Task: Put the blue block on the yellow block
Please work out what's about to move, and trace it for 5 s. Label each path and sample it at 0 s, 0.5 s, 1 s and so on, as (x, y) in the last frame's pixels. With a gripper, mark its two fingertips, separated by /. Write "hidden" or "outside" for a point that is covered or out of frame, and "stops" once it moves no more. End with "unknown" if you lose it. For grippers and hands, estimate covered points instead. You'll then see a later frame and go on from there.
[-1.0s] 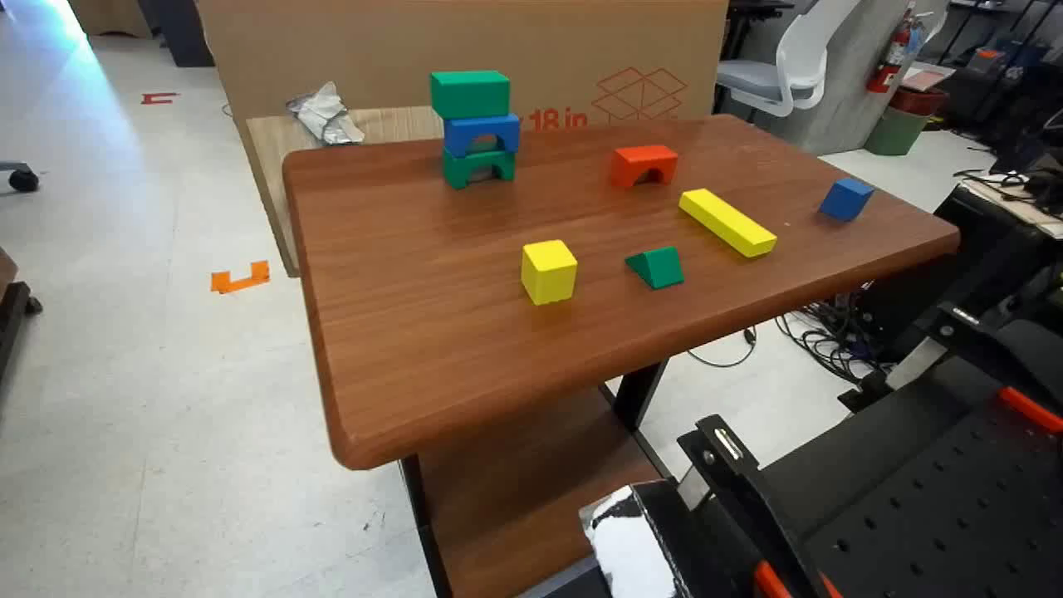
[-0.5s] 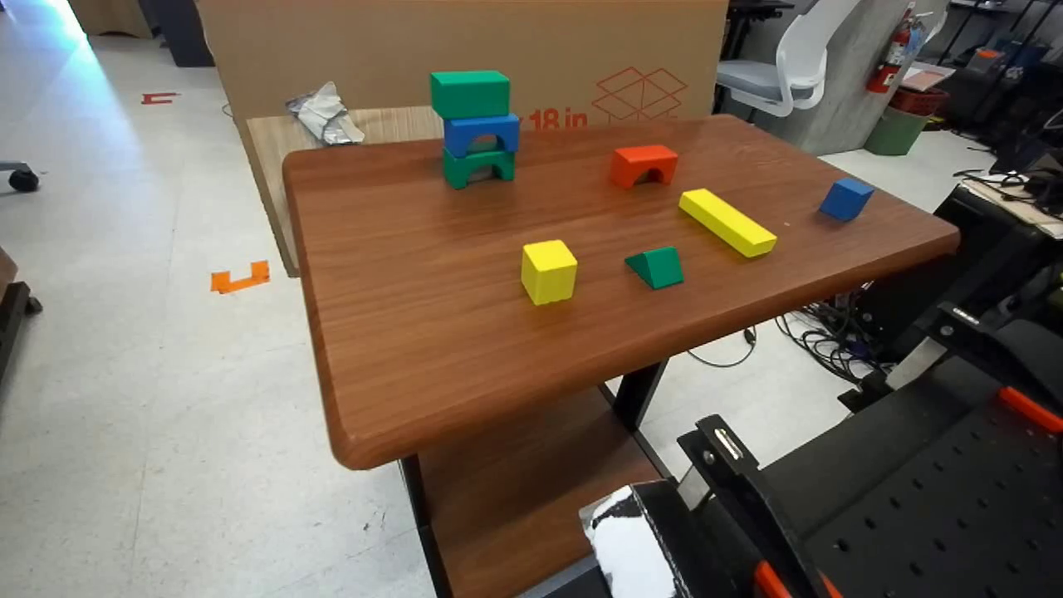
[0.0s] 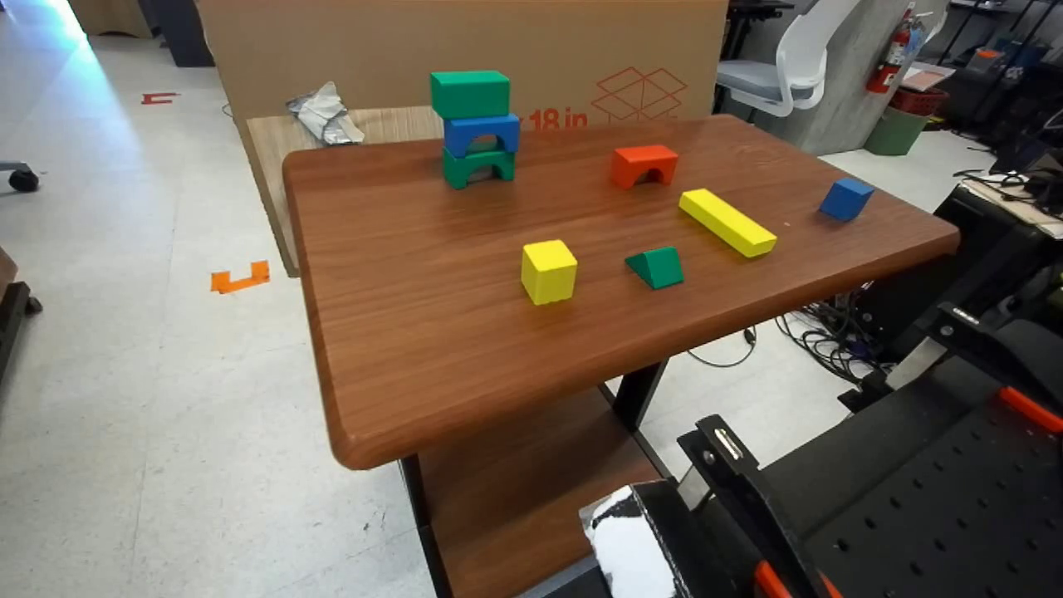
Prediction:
blue cube block: (845, 199) (845, 199) (845, 199) (845, 199) (845, 199) (845, 199) (845, 199) (837, 190) (811, 164) (785, 137) (754, 129)
gripper: outside outside outside (978, 38)/(915, 47) (917, 122)/(861, 139) (900, 160)/(846, 179) (884, 185)/(833, 205) (866, 207)/(843, 217) (838, 192)/(818, 199) (799, 152)/(773, 154) (765, 146)/(736, 147)

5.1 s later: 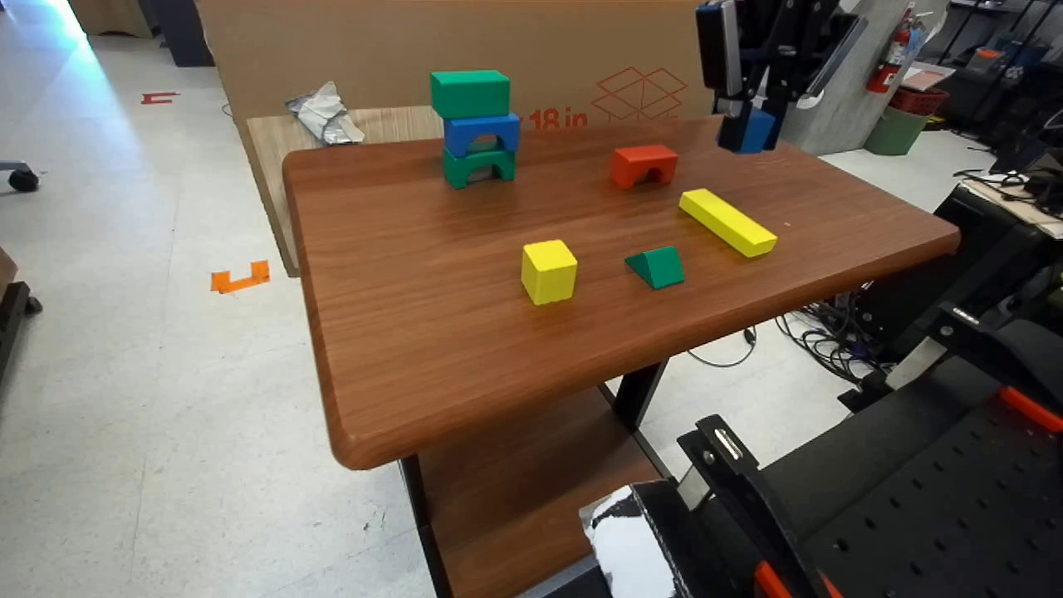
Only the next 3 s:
blue cube block: (749, 130) (731, 153) (708, 178) stops
gripper: (761, 149)/(732, 150) (743, 170)/(715, 172) (722, 194)/(694, 197) (720, 196)/(691, 199) (734, 195)/(691, 201) (759, 189)/(681, 203) (829, 156)/(741, 168)

